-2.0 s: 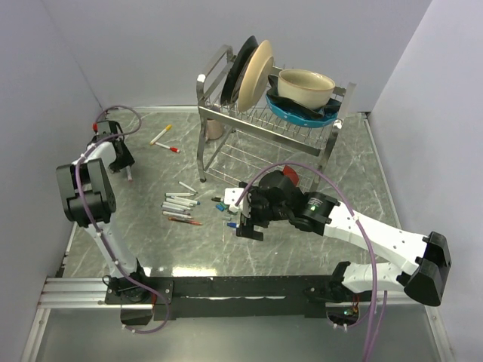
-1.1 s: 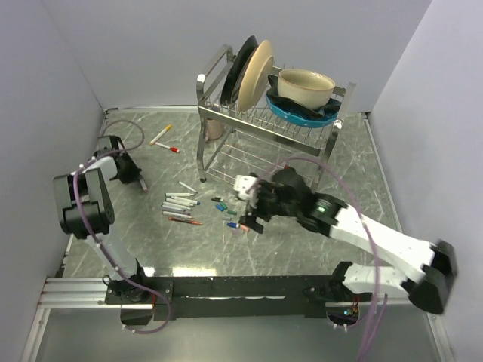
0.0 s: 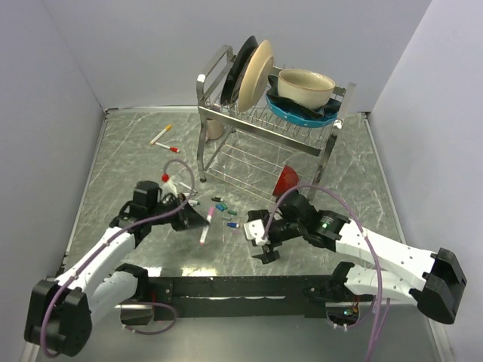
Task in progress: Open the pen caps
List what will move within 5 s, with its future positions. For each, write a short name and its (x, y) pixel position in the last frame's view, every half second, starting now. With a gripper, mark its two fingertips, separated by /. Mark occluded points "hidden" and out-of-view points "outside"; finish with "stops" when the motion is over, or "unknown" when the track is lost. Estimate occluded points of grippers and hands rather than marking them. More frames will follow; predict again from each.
white pen with pink end: (206, 228) (233, 258) (235, 259) (231, 251) (221, 229) (220, 227) (216, 221) (211, 218) (165, 199) (175, 222) (180, 234)
pink pen cap: (211, 211) (244, 246) hidden hidden hidden hidden hidden hidden hidden hidden hidden
robot's left gripper: (208, 223)/(208, 223) (237, 254)/(237, 254) (243, 255)/(243, 255) (225, 238)/(236, 237) (213, 224)/(219, 217) (218, 219)/(221, 216) (216, 211)/(216, 210) (212, 209)/(213, 208) (166, 197)/(167, 196) (172, 223)/(173, 221) (172, 231)/(174, 228)
robot's right gripper: (252, 256)/(244, 228) (252, 262)/(240, 239) (245, 254)/(244, 253) (241, 251)/(241, 249) (231, 235)/(231, 233) (229, 235)/(230, 233) (228, 237)/(230, 228) (229, 235)/(230, 233) (230, 234)/(230, 232) (237, 240)/(237, 238) (240, 234)/(240, 232)

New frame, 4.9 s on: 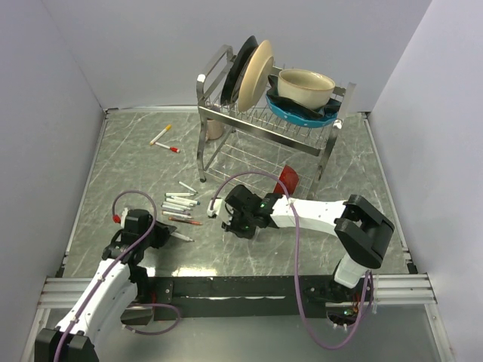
white pen with red tip: (166, 147) (166, 147) (166, 147) (166, 147) (166, 147) (166, 147) (166, 147) (166, 148) (165, 155) (168, 175) (187, 196)
red pen cap: (174, 149) (174, 149) (174, 149) (174, 149) (174, 149) (174, 149) (174, 149) (174, 149) (172, 157) (174, 180) (193, 204)
robot's left gripper: (173, 230)/(174, 228) (171, 232)/(174, 227) (170, 232)/(174, 225) (169, 233)/(175, 221) (154, 205)/(167, 185) (152, 145)/(166, 127) (156, 150)/(165, 140) (157, 156)/(166, 145) (157, 158)/(162, 153) (162, 165)/(162, 165) (183, 171)/(183, 171)
robot's right gripper: (239, 236)/(239, 234) (240, 235)/(241, 233) (241, 237)/(242, 233) (242, 237)/(243, 232) (241, 234)/(242, 221) (242, 236)/(243, 222) (242, 237)/(242, 223) (242, 238)/(242, 224) (241, 239)/(241, 225) (241, 237)/(241, 223) (239, 231)/(242, 209)

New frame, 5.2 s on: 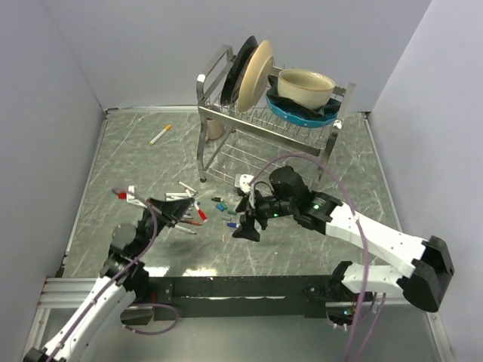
white pen with red tip: (196, 207) (199, 208) (213, 213) (219, 219) (218, 217) hidden (147, 210) (161, 225) (168, 230) (172, 231) (175, 230)
red pen cap: (202, 216) (206, 219) (221, 225) (227, 229) (226, 225) (218, 225) (222, 233) hidden hidden hidden hidden
robot's left gripper: (192, 198)/(192, 198) (194, 200)/(194, 200) (211, 208)/(211, 208) (217, 214)/(217, 214) (215, 211)/(215, 211) (197, 211)/(197, 211) (159, 208)/(159, 208) (167, 225)/(167, 225) (168, 231)/(168, 230) (168, 234)/(170, 230) (167, 232)/(171, 224)
robot's right gripper: (232, 235)/(235, 212) (225, 245)/(228, 228) (222, 236)/(228, 222) (223, 229)/(226, 223) (223, 231)/(225, 227) (214, 227)/(214, 225) (223, 239)/(224, 237) (234, 239)/(235, 236) (238, 236)/(239, 233) (239, 235)/(240, 231) (239, 235)/(241, 229)

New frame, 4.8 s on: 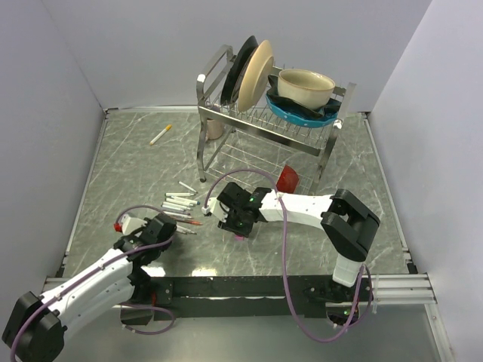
white pen with yellow end: (160, 135) (160, 135) (160, 135) (160, 135) (160, 135) (162, 136) (165, 150) (172, 173) (197, 216) (221, 250) (229, 259)
yellow pen cap: (168, 127) (168, 127) (168, 127) (168, 127) (168, 127) (168, 128) (168, 141) (174, 160) (202, 201) (230, 236) hidden
robot's left gripper: (167, 234)/(171, 227) (159, 222)/(170, 203) (143, 163)/(163, 150) (145, 135)/(159, 135) (153, 132)/(162, 135) (158, 138)/(161, 139) (164, 153)/(164, 153) (172, 177)/(172, 177) (195, 220)/(195, 220) (221, 257)/(221, 257) (228, 261)/(228, 261)
robot's right gripper: (239, 235)/(241, 229) (238, 236)/(240, 227) (236, 236)/(237, 226) (235, 234)/(235, 223) (235, 236)/(235, 225) (235, 237)/(234, 226) (238, 242)/(236, 231) (242, 253)/(237, 236) (250, 261)/(240, 243) (246, 253)/(239, 235) (245, 259)/(240, 249)

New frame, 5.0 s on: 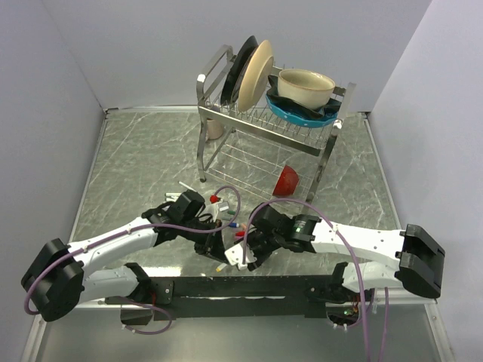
white pen with yellow end: (229, 259) (227, 252) (224, 234) (222, 222) (221, 217) (190, 200) (169, 198) (173, 215) stops
yellow pen cap: hidden hidden hidden hidden hidden (228, 222) (229, 223) hidden hidden (241, 231) (241, 231)
robot's left gripper: (228, 261)/(228, 261) (224, 258)/(230, 258) (205, 218)/(217, 216) (211, 209)/(217, 203) (217, 210)/(219, 208) (179, 185)/(180, 184) (164, 196)/(165, 194) (168, 213)/(168, 212) stops
robot's right gripper: (245, 259)/(240, 249) (242, 253)/(242, 252) (236, 240)/(235, 238) (232, 235)/(232, 233) (231, 229)/(232, 227) (221, 223)/(221, 221) (232, 231)/(233, 230) (240, 231)/(241, 229) (242, 232)/(243, 230) (242, 234)/(244, 229) (240, 232)/(242, 223)

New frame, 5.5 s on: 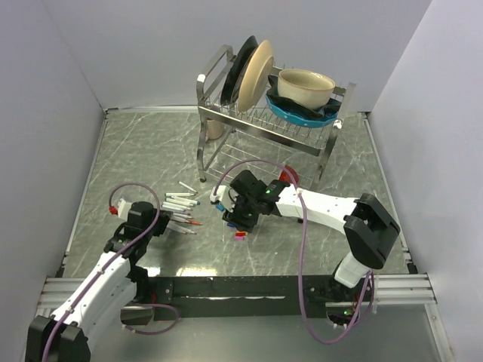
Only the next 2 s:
robot's left gripper: (169, 215)/(170, 212) (166, 218)/(170, 211) (164, 221)/(170, 206) (156, 191)/(173, 181) (134, 190)/(156, 186)
robot's right gripper: (239, 230)/(241, 221) (238, 230)/(241, 220) (239, 226)/(241, 215) (274, 209)/(282, 188) (345, 184)/(380, 173)

